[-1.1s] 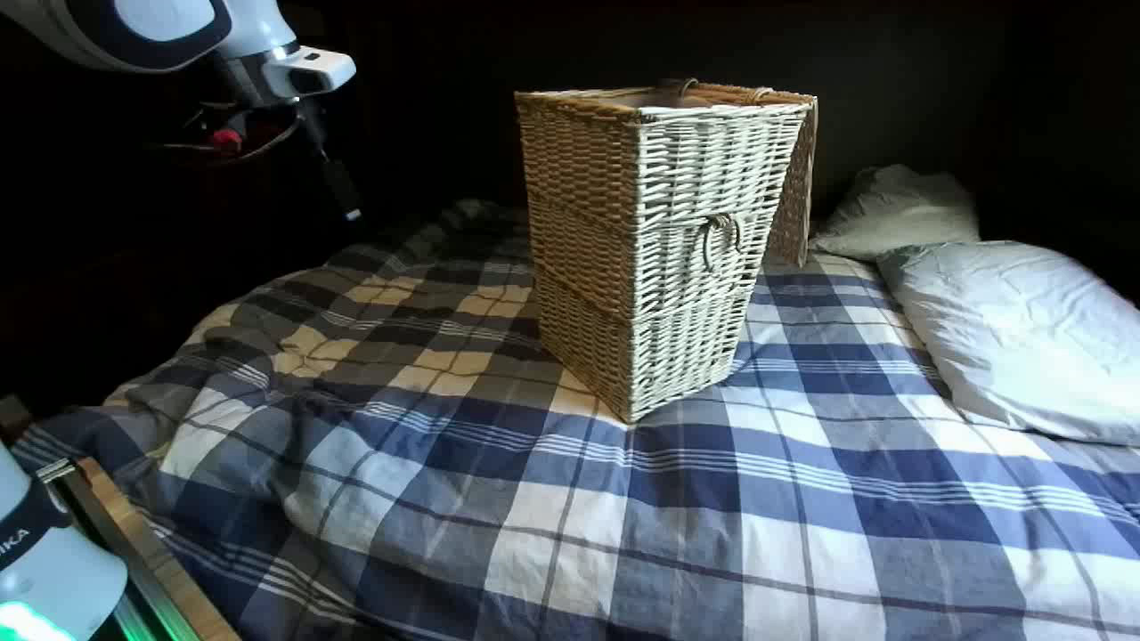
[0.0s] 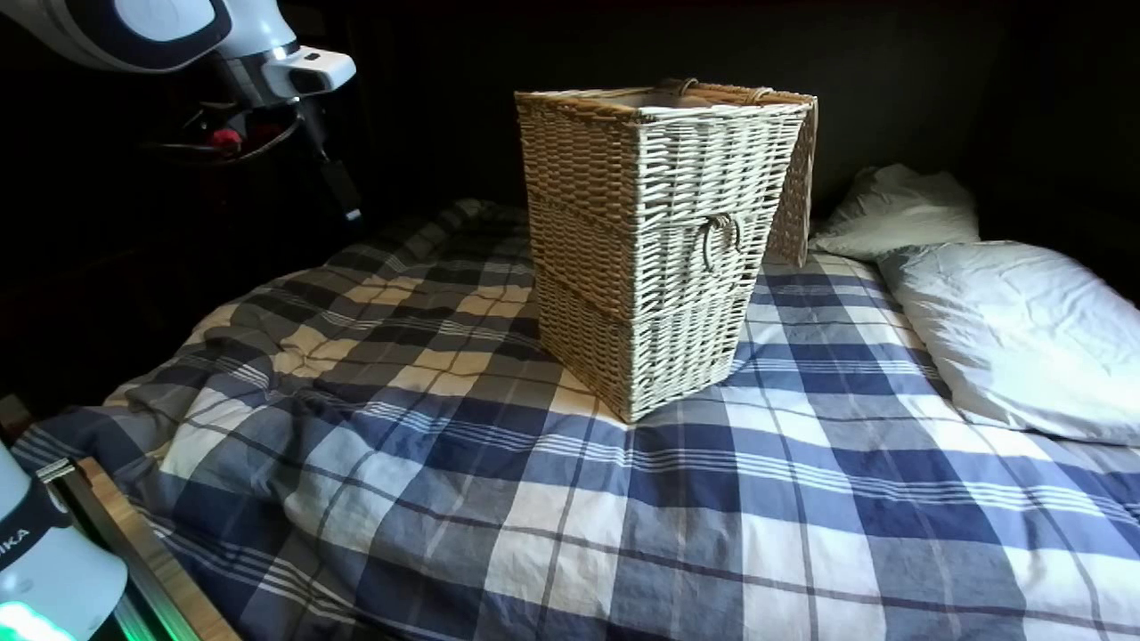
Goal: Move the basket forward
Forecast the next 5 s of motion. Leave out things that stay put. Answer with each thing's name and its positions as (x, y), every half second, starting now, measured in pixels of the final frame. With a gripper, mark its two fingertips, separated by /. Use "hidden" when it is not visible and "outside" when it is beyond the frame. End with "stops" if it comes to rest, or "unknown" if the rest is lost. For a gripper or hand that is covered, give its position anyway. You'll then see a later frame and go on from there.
wicker laundry basket with lid: (655, 235) (655, 235) (655, 235) (655, 235) (655, 235) (655, 235) (655, 235) (655, 235) (654, 235) (649, 235) (628, 234)
black two-finger gripper: (317, 217)/(354, 217) (370, 187)/(413, 180) (423, 156)/(471, 142) (469, 132)/(523, 112) (504, 122)/(562, 96) (539, 113)/(601, 79) (552, 114)/(609, 80) (566, 136)/(621, 102) (582, 147)/(611, 121) (580, 144)/(589, 136) (547, 139)/(556, 132)

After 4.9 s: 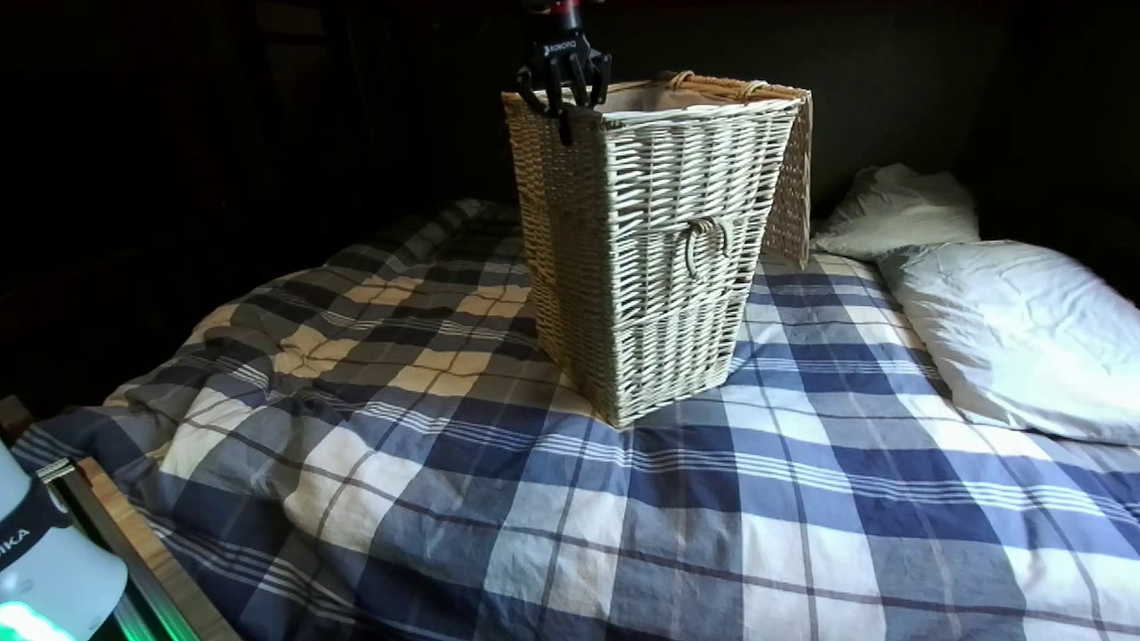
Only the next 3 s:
wicker laundry basket with lid: (643, 235) (588, 231) (533, 228) (462, 223) (411, 230) (443, 258) (441, 276)
black two-finger gripper: (566, 144)/(575, 137) (493, 124)/(504, 118) (420, 103)/(433, 98) (339, 87)/(351, 82) (290, 87)/(305, 82) (337, 85)/(383, 73) (391, 68)/(454, 47)

